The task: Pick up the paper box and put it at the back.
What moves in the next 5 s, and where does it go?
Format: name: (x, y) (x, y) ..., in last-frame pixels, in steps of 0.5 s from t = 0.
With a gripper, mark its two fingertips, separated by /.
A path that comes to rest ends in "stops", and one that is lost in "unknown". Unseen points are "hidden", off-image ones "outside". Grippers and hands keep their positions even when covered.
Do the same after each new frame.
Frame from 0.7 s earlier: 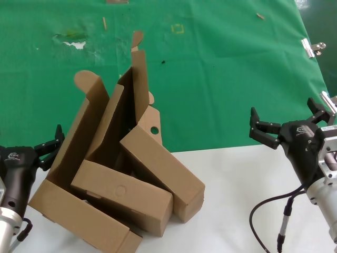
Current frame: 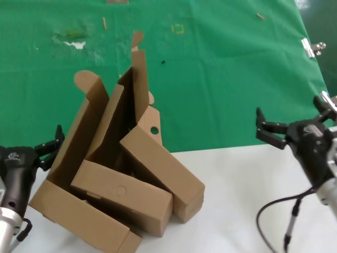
brown cardboard box with open lid: (157, 148) (157, 148) (157, 148) (157, 148) (158, 145) (164, 132) (246, 98) (270, 76) (255, 62) (232, 77) (223, 85)
left gripper: (0, 127)/(59, 125) (7, 123)/(53, 122) (15, 119)/(47, 119) (22, 117)/(40, 116) (29, 116)/(34, 116) stops
right gripper: (259, 108)/(316, 96) (242, 157)/(281, 126) (226, 206)/(247, 156) (207, 233)/(219, 179) (188, 225)/(204, 187) (180, 207)/(197, 192) (222, 158)/(231, 153) (237, 135)/(242, 134) (234, 130)/(236, 127) (229, 138)/(231, 135) (226, 147)/(228, 143)

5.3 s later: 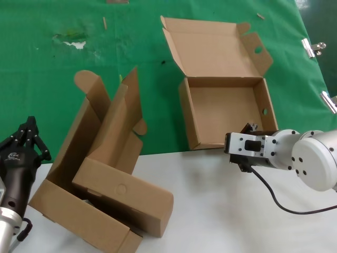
brown cardboard box with open lid: (222, 84) (227, 89) (225, 99) (225, 95) stops
left gripper: (29, 116)/(34, 116) (29, 116)/(34, 116) (29, 116)/(34, 116) (29, 116)/(34, 116) (29, 116)/(34, 116) (28, 116)/(35, 116) (22, 116)/(39, 116) (9, 120)/(51, 119) (0, 125)/(57, 123) stops
right gripper: (224, 148)/(226, 144) (225, 150)/(227, 145) (227, 152)/(231, 131) (237, 138)/(248, 97) (265, 109)/(285, 63) (293, 80)/(322, 29) (280, 71)/(329, 15) (250, 75)/(302, 24) (237, 79)/(295, 37) (244, 90)/(302, 61) (251, 100)/(309, 85)

